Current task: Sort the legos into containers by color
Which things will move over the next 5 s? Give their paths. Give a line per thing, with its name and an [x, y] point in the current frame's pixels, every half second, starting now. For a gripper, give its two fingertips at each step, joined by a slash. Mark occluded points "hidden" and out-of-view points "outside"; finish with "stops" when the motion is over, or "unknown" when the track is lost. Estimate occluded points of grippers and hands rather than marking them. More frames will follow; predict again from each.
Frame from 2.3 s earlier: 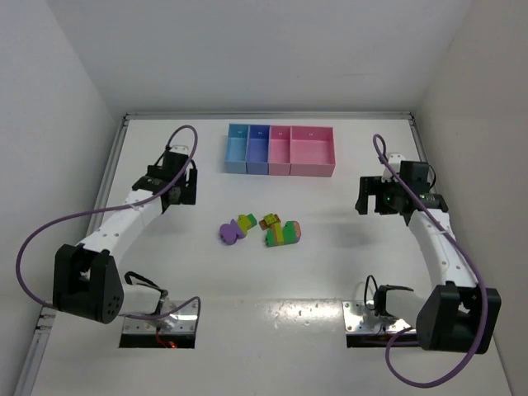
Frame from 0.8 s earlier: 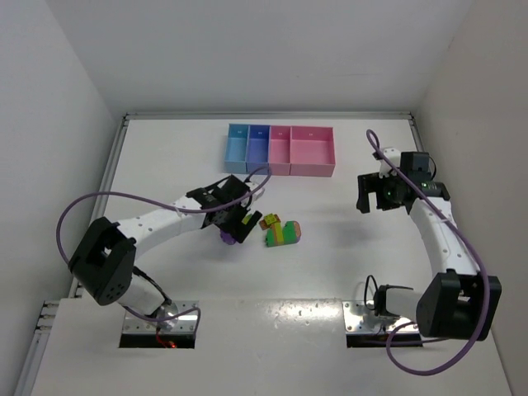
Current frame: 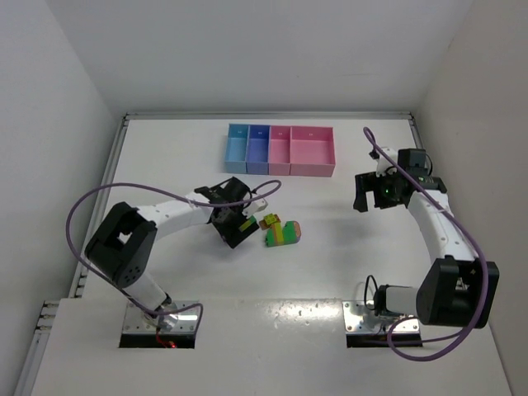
small green brick: [251, 220] [255, 221] [263, 207] [266, 201] [270, 197] [272, 196] [273, 194] [279, 190] [287, 188] hidden hidden
small lime brick: [244, 220] [249, 220] [255, 204] [258, 198] [262, 194] [264, 192] [265, 190] [263, 193] [256, 197] [241, 189] [225, 179]
lime brick: [243, 229] [246, 226] [252, 212] [255, 207] [259, 205] [261, 203] [262, 201] [260, 203] [253, 206] [237, 197] [222, 186]
curved purple brick: hidden [241, 226] [247, 213] [250, 208] [253, 205] [255, 203] [257, 201] [255, 203] [248, 206] [233, 197] [218, 186]
robot's left gripper: [220, 223]/[236, 244] [222, 223]/[232, 235] [230, 207]/[241, 220] [232, 205]/[244, 218] [237, 201]/[250, 214] [239, 200]/[251, 213] [240, 196]/[253, 210] [240, 197]/[253, 210] [232, 206]/[245, 218] [212, 196]/[228, 206] [197, 192]/[214, 199]
robot's right gripper: [355, 206]/[382, 200] [355, 206]/[381, 201] [338, 193]/[360, 190] [294, 184]/[305, 189] [281, 188]/[291, 193] [271, 188]/[280, 193] [268, 194]/[273, 197] [270, 195]/[273, 197] [288, 191]/[291, 192] [273, 126]/[279, 124] [265, 137]/[271, 136]

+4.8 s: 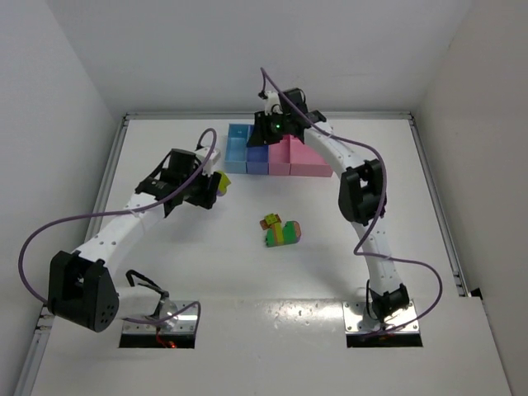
small lime brick: [224, 179] [229, 176] [238, 172] [250, 174] [253, 174] [254, 173] [256, 169] [261, 163] [285, 145] [281, 153] [285, 152]
lime brick: [222, 186] [225, 183] [235, 179] [247, 181] [249, 181] [251, 180] [253, 177] [257, 170] [281, 154] [277, 162] [281, 161]
round purple piece: hidden hidden hidden hidden hidden hidden hidden hidden hidden [223, 191] [232, 176]
curved purple brick: [218, 186] [222, 184] [232, 181] [243, 183] [245, 183] [247, 181] [249, 177] [253, 171] [275, 152] [271, 161] [274, 159]
robot's left gripper: [198, 192]/[215, 199] [203, 191]/[220, 198] [212, 185]/[227, 191] [226, 187]/[241, 195] [228, 185]/[243, 194] [228, 183]/[243, 192] [232, 177]/[247, 187] [234, 176]/[248, 186] [220, 188]/[235, 197] [217, 194]/[231, 196] [227, 176]/[239, 173]
robot's right gripper: [251, 143]/[257, 142] [313, 137]/[321, 136] [298, 153]/[319, 151] [256, 167]/[261, 169] [252, 170]/[257, 176] [266, 159]/[271, 165] [253, 169]/[258, 174] [257, 169]/[259, 172] [278, 143]/[281, 146] [275, 161]/[278, 164] [282, 158]/[284, 160]

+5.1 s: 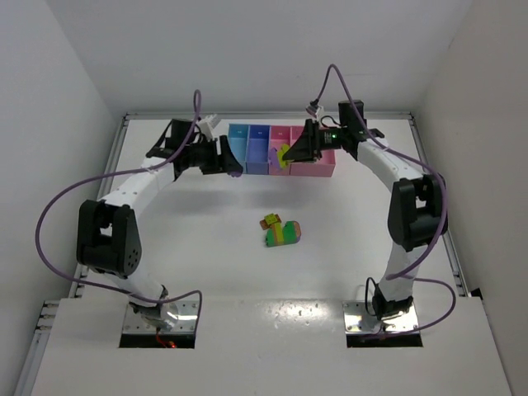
small lime brick: [286, 151] [304, 143] [315, 140] [314, 140] [301, 143] [292, 146] [288, 148] [286, 149] [292, 145] [298, 146] [307, 146]
lime brick: [282, 160] [300, 153] [311, 150] [309, 150] [296, 153] [287, 155] [283, 158] [282, 164] [293, 179] [318, 208] [332, 206]
round purple piece: [235, 171] hidden hidden [257, 150] hidden hidden [258, 145] stops
curved purple brick: [275, 158] [292, 151] [304, 147] [302, 148] [289, 151] [280, 154] [276, 156] [271, 159] [269, 162] [264, 165] [264, 137]
robot's left gripper: [229, 170]/[242, 169] [235, 144]/[252, 147] [246, 141]/[262, 145] [248, 143]/[271, 147] [262, 154]/[274, 155] [270, 161]/[275, 161] [271, 161]/[274, 162] [272, 157]/[274, 157] [271, 161]/[273, 161] [259, 164]/[262, 165] [258, 133]/[266, 135]
robot's right gripper: [284, 157]/[286, 159] [303, 148]/[306, 151] [313, 147]/[316, 150] [314, 147]/[317, 149] [294, 151]/[296, 154] [289, 152]/[290, 154] [286, 154]/[287, 157] [280, 158]/[281, 160] [291, 151]/[292, 153] [293, 155]/[295, 158] [306, 156]/[311, 156]

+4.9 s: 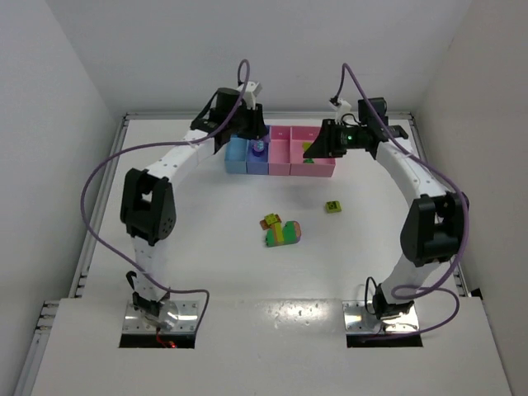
small lime brick: [308, 147] [301, 141] [286, 137] [233, 145] [235, 152] [237, 157] stops
lime brick: [332, 206] [332, 206] [332, 206] [332, 206] [332, 206] [332, 206] [332, 206] [332, 206] hidden [308, 179] [256, 116]
curved purple brick: [265, 135] [259, 147] [255, 158] stops
robot's left gripper: [259, 130]/[266, 131] [249, 146]/[267, 149] [213, 106]/[238, 104] [152, 139]/[176, 129] [150, 135]/[173, 126] [171, 137]/[194, 132] [216, 144]/[238, 149] [218, 146]/[240, 154] [213, 145]/[236, 153] [206, 152]/[229, 159] [188, 148]/[213, 151]
robot's right gripper: [305, 155]/[310, 155] [307, 155]/[312, 154] [285, 143]/[291, 142] [231, 152]/[236, 150] [229, 149]/[245, 146] [263, 144]/[279, 135] [337, 233]/[341, 210] [333, 221]/[337, 197] [332, 216]/[333, 197] [322, 197]/[323, 190] [254, 114]/[258, 109]

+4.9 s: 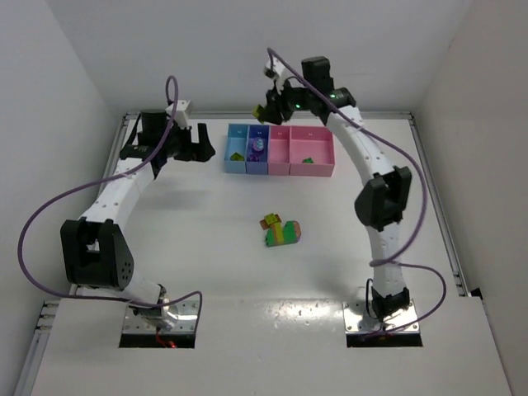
lime brick: [259, 112] [239, 137] [238, 153] hidden [238, 154] stops
green striped brick stack: [283, 234] [283, 234] [283, 234] [283, 234] [283, 234] [283, 234] [284, 237] [284, 237] [284, 237] [287, 244] [287, 244]
robot's left gripper: [189, 148]/[214, 151] [177, 147]/[202, 147] [182, 149]/[205, 151] [252, 173]/[262, 194] [271, 198]/[284, 214] [270, 197]/[287, 215] [281, 210]/[290, 232] [277, 191]/[290, 211] [268, 195]/[281, 217] [269, 212]/[276, 234] [265, 213]/[271, 225]
robot's right gripper: [261, 118]/[265, 112] [239, 142]/[243, 140] [231, 145]/[241, 140] [309, 112]/[325, 104] [347, 172]/[364, 163] [349, 172]/[367, 163] [348, 173]/[365, 164] [347, 173]/[364, 164] [345, 173]/[362, 164] stops

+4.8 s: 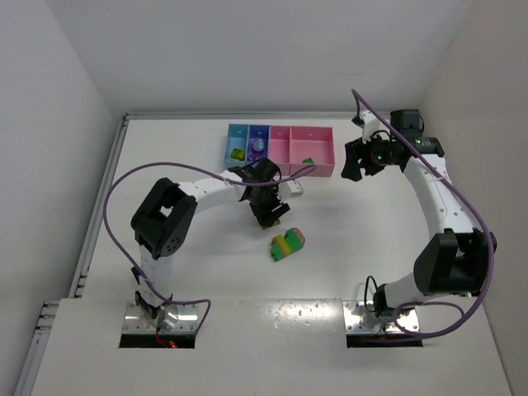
square lime brick: hidden hidden [261, 177] [269, 174] [271, 171] [271, 171] [264, 161] [242, 132] [238, 144] [238, 150] [238, 150]
flat brown plate: [270, 222] [271, 218] [262, 181] [271, 177] [273, 174] [273, 175] [275, 176] [282, 178] [283, 168] [283, 152] [282, 155]
robot's left gripper: [265, 212]/[271, 226] [269, 215]/[272, 222] [261, 182]/[265, 184] [269, 178]/[270, 177] [270, 172]/[271, 172] [272, 173]/[272, 172] [269, 169]/[270, 169] [241, 129]/[245, 129] [233, 137]/[247, 138] [227, 134]/[249, 135] [214, 115]/[238, 117]
robot's right gripper: [343, 174]/[359, 165] [343, 174]/[359, 165] [324, 173]/[336, 167] [297, 163]/[300, 165] [284, 164]/[287, 166] [276, 169]/[277, 171] [277, 171]/[278, 171] [286, 177]/[287, 176] [287, 162]/[289, 161] [286, 143]/[290, 142] [279, 144]/[288, 141]

